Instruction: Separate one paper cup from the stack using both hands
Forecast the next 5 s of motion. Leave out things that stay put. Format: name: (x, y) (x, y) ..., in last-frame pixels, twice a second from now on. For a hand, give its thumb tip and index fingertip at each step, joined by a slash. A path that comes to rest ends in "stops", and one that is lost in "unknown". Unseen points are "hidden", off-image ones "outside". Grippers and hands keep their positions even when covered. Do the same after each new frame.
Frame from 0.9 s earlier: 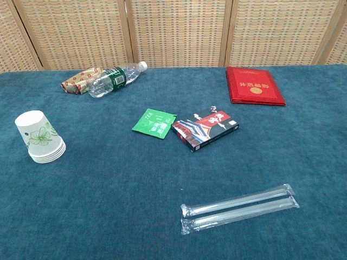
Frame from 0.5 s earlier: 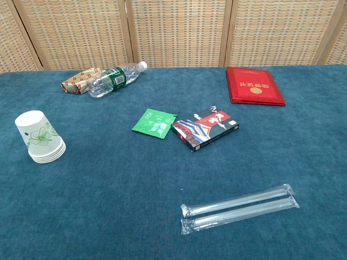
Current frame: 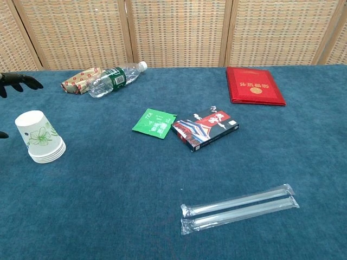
white paper cup with green flower: (40, 135) (40, 135) (43, 130) (67, 100) (131, 70) (191, 75) (212, 75) (215, 74) (217, 74) (219, 74) (209, 69)
white paper cup with blue flower: (42, 139) (42, 139) (45, 134) (71, 104) (137, 72) (197, 76) (220, 75) (223, 74) (226, 74) (228, 74) (239, 70)
left robot hand: (8, 136)/(43, 87) (21, 137)/(45, 105) (31, 130)/(44, 106) (52, 99)/(57, 75) (112, 65)/(111, 50) (173, 68)/(168, 60) (196, 69)/(189, 64) (198, 68)/(191, 64) (202, 69)/(195, 66) (204, 69)/(196, 66) (194, 65)/(187, 62)
right robot hand: outside outside outside outside outside (333, 65)/(312, 21) (288, 74)/(269, 41) (269, 76)/(255, 51) (255, 70)/(245, 57) (249, 67)/(243, 61) (260, 62)/(257, 56)

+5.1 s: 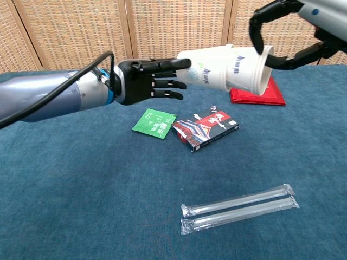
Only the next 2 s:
white paper cup with green flower: (205, 68) (141, 75) (77, 102) (66, 119) (66, 121)
white paper cup with blue flower: (242, 68) (286, 74) (305, 101) (301, 121) (286, 129)
left robot hand: (191, 63)/(183, 60) (127, 69)/(126, 53) (68, 99)/(75, 81) (45, 111)/(62, 73) (32, 103)/(49, 49)
right robot hand: (264, 60)/(261, 54) (313, 66)/(309, 62) (324, 94)/(319, 94) (314, 103)/(277, 87) (309, 96)/(243, 54)

